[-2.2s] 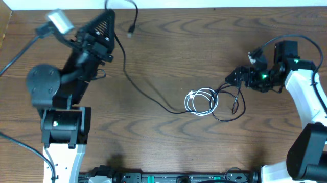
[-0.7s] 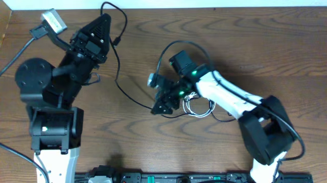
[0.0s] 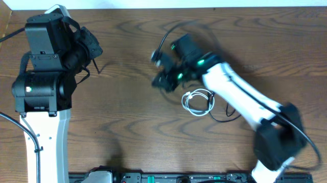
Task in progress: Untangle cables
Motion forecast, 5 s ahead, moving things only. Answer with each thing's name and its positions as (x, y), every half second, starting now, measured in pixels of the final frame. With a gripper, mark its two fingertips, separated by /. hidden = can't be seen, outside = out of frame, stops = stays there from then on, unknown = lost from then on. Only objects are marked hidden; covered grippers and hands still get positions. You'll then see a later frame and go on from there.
long black cable: (141, 71) (156, 45) (166, 54) (163, 58) (158, 69) (148, 89) (143, 79) (130, 76) (125, 76) (138, 61) (151, 45)
short black cable: (222, 103) (217, 103) stops
white cable: (198, 102) (187, 102) (186, 103) (185, 105) (185, 108) (185, 111) (185, 110) (183, 109) (182, 109) (184, 105) (186, 102)
robot's left gripper: (85, 30)/(86, 30) (102, 33)/(103, 33) (113, 32)/(115, 32) (113, 32)/(115, 32) (113, 32)/(115, 32) (116, 35)/(117, 35) outside outside outside (87, 4)/(89, 4) (110, 40)/(111, 39)
robot's right gripper: (153, 81)/(153, 81) (190, 41)/(190, 41) (203, 49)/(203, 49) (197, 52)/(197, 52) (192, 67)/(192, 67) (179, 63)/(181, 68) (171, 75)/(187, 74) (153, 92)/(160, 82) (139, 108)/(143, 98) (136, 93)/(136, 93) (170, 30)/(170, 30)

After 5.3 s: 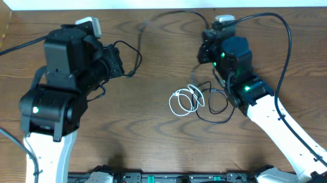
long black cable: (158, 36) (167, 40) (180, 44) (205, 56) (195, 71) (190, 74) (187, 71) (193, 57) (230, 43) (291, 47) (314, 48)
robot's left gripper: (115, 44)/(116, 44) (121, 43)/(122, 43) (137, 39)/(138, 39) (183, 43)/(184, 43) (190, 45)/(191, 45) (190, 45)/(191, 44) (192, 45)/(198, 40) (149, 38)/(167, 27) (149, 36)/(167, 28) (145, 41)/(164, 38) (141, 46)/(161, 43)
robot's right gripper: (205, 32)/(205, 32) (233, 19)/(233, 19) (219, 28)/(219, 28) (227, 58)/(227, 58) (199, 69)/(199, 69) (186, 68)/(186, 66) (184, 62)/(184, 62) (209, 35)/(209, 35) (253, 8)/(253, 8) outside outside

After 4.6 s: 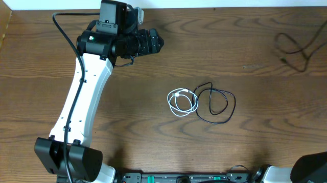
long black cable: (304, 48) (317, 48) (318, 56) (319, 61) stops
short black cable: (215, 103) (215, 103) (215, 103) (215, 103) (215, 103) (215, 103) (219, 76) (200, 58) (184, 49) (167, 40) (156, 43)
white cable: (182, 102) (182, 102) (182, 102) (182, 102) (183, 102) (183, 102) (204, 88) (199, 82) (196, 86) (192, 89) (192, 97)
robot's left gripper: (143, 42)/(163, 39) (141, 47)/(161, 44) (145, 48)/(166, 46) (158, 54)/(178, 55) (193, 80)/(212, 81) (213, 96)/(216, 96) (227, 55)/(228, 55) (202, 21)/(203, 21) outside outside outside
robot's right gripper: outside outside outside (325, 15)/outside (300, 28)/(316, 44) (300, 31)/(317, 47) (281, 32)/(299, 44) (255, 30)/(266, 32) (222, 40)/(237, 37) (199, 59)/(214, 56) (190, 80)/(204, 76)

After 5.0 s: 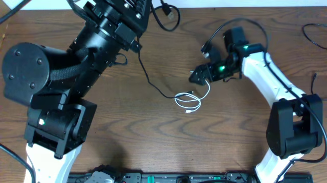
short black cable: (156, 43) (149, 44) (146, 46) (160, 49) (165, 54) (170, 58) (199, 62) (252, 67) (304, 71) (295, 75) (289, 74)
white cable: (192, 97) (190, 97) (189, 92) (192, 90) stops
robot's left gripper: outside outside outside outside outside (164, 12)/(165, 12) (131, 45)/(145, 43) (128, 43)/(144, 41) (130, 43)/(145, 41) (134, 43)/(149, 41) (135, 43)/(150, 41)
robot's right gripper: (190, 80)/(204, 76) (185, 91)/(197, 87) (179, 68)/(188, 58) (159, 59)/(162, 39) (143, 47)/(146, 34) (152, 43)/(152, 43) (185, 31)/(185, 31) outside outside outside (313, 54)/outside

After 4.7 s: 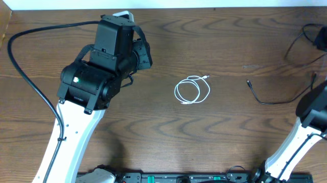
short black cable: (291, 76) (288, 73) (286, 71) (286, 71) (285, 68) (291, 60) (301, 60) stops
robot's left gripper: (134, 43)/(149, 41) (135, 43)/(150, 41) (138, 44)/(152, 42) (138, 44)/(153, 42) (138, 44)/(153, 42) (138, 44)/(153, 42) (141, 44)/(153, 42) (141, 41)/(156, 40) (116, 36)/(133, 34) (102, 37)/(118, 33) (102, 39)/(118, 35)
robot's right gripper: (326, 49)/outside (303, 52)/(318, 61) (294, 81)/(303, 88) (291, 92)/(299, 98) (295, 88)/(295, 88) (316, 78)/(316, 78) (317, 62)/(325, 76) (278, 39)/(292, 47) (198, 73)/(210, 68) (180, 87)/(187, 83) (170, 94)/(178, 91)

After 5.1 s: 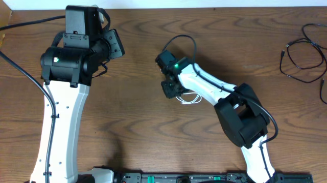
white cable: (191, 91) (189, 94) (210, 76) (275, 66) (319, 90) (309, 97) (305, 100) stops
robot's left gripper: (102, 39)/(118, 35) (102, 40)/(118, 36) (102, 40)/(118, 36) (102, 40)/(118, 36) (102, 40)/(118, 36) (102, 40)/(118, 35) (100, 41)/(120, 36) (95, 43)/(125, 36) stops
robot's right gripper: (170, 94)/(178, 91) (176, 93)/(176, 93) (215, 46)/(215, 46) (324, 18)/(324, 18) outside outside outside (282, 44)/(313, 50) (270, 52)/(304, 55) (289, 35)/outside (274, 64)/(311, 67)

